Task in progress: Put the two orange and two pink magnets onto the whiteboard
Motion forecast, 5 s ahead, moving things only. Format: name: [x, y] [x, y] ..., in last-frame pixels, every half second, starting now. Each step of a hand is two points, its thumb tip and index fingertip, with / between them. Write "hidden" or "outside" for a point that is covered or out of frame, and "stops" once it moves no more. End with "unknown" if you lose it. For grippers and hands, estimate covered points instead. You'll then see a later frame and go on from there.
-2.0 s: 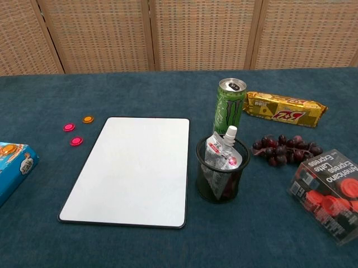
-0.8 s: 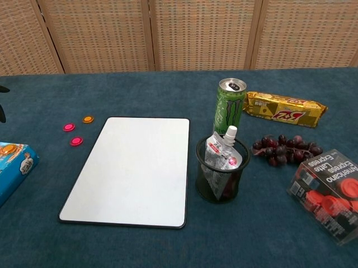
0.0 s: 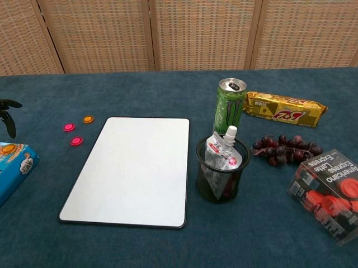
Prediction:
orange magnet: [8, 149] [10, 150] [12, 144] [48, 144] [102, 178] [109, 194] stops
robot hand: [0, 154]/[13, 137] [6, 157]/[18, 143] [9, 151]/[19, 139] [45, 151]/[56, 139] [97, 184]/[112, 167] [94, 180]/[118, 150] [68, 136]/[80, 121] [65, 139]/[74, 126] [69, 144]/[76, 132] [73, 146]/[79, 134] [75, 149]/[81, 137]

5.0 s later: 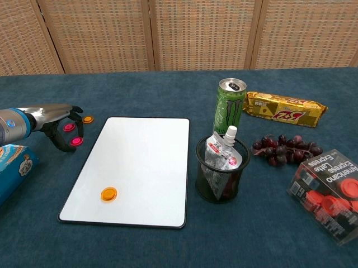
pink magnet: [77, 141] [78, 141] [100, 134] [120, 149] stops
orange magnet: [88, 119] [88, 119] [88, 119] hidden [88, 119] [88, 119] [88, 119] [89, 119] [91, 117] [124, 131] [130, 173]
robot hand: [75, 149]/[81, 137] [77, 148]/[81, 137] [98, 140]/[104, 126] [106, 143]/[116, 120] [80, 118]/[88, 101] [80, 120]/[85, 108] [85, 124]/[90, 112] [88, 125]/[92, 114] [92, 122]/[94, 113] [124, 138]/[129, 127] [128, 182]/[138, 168]

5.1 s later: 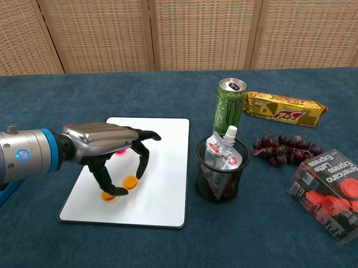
orange magnet: [130, 183] [131, 188] [134, 192] stops
pink magnet: [69, 127] [69, 127] [69, 127] [69, 127] [69, 127] [69, 127] [69, 127] [69, 128] [71, 127] [93, 125] [135, 138]
robot hand: [127, 192]/[138, 178] [128, 198]/[139, 184] [133, 202]/[142, 186] [130, 202]/[150, 179] [93, 137]/[105, 124] [71, 121]/[78, 111] [67, 127]/[73, 117] [66, 133]/[71, 123] [69, 133]/[73, 122] [91, 130]/[96, 120] [132, 145]/[138, 133]

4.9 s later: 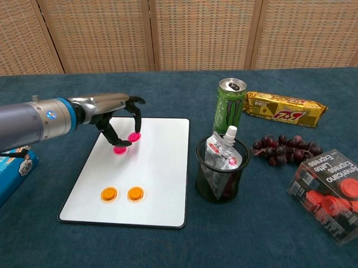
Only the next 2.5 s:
pink magnet: [134, 137] [139, 145] [139, 147] stops
robot hand: [131, 143]/[138, 132] [136, 151]/[142, 140] [136, 153]/[142, 142] [138, 152]/[143, 141] [136, 148]/[149, 128] [50, 121]/[71, 56]

